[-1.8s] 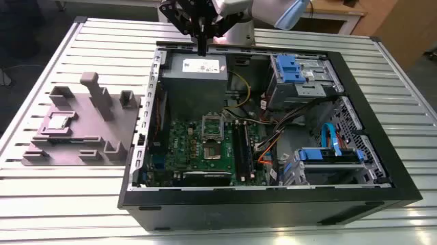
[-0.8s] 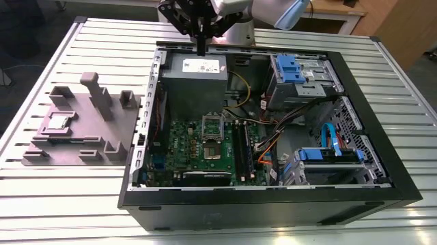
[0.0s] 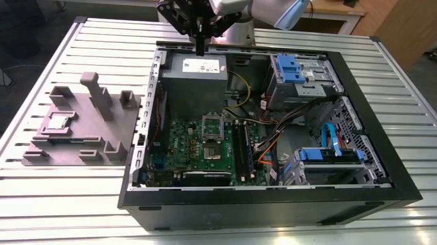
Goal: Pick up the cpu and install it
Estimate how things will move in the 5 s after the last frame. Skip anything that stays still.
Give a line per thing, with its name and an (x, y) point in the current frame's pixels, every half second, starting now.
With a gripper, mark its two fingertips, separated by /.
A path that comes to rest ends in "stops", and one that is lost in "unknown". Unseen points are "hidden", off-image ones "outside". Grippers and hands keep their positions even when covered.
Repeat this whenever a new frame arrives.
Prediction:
gripper: (201, 55)/(201, 55) (200, 55)/(200, 55) (200, 55)/(199, 55) (198, 55)/(197, 55) (197, 55)/(197, 55) (196, 55)/(196, 55) (190, 55)/(190, 55) stops

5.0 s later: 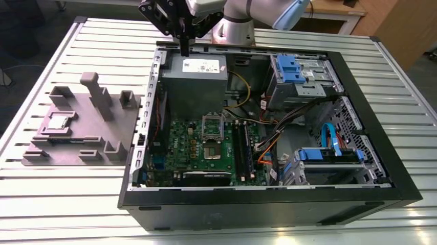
gripper: (186, 56)/(186, 56) (186, 56)/(186, 56) (185, 56)/(185, 56) (184, 56)/(184, 56) (183, 56)/(182, 56) (181, 56)/(181, 56) (180, 56)/(180, 56) (179, 56)/(179, 56) (178, 56)/(178, 56) (177, 56)/(177, 56) (173, 58)/(173, 58)

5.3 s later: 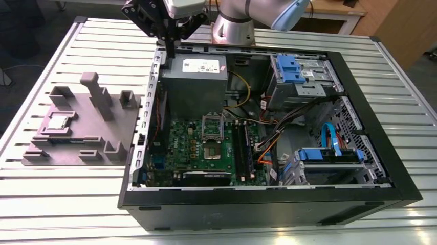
gripper: (173, 58)/(173, 58) (173, 58)/(173, 58) (172, 58)/(172, 58) (171, 58)/(171, 58) (168, 58)/(167, 58) (167, 58)/(167, 58) stops

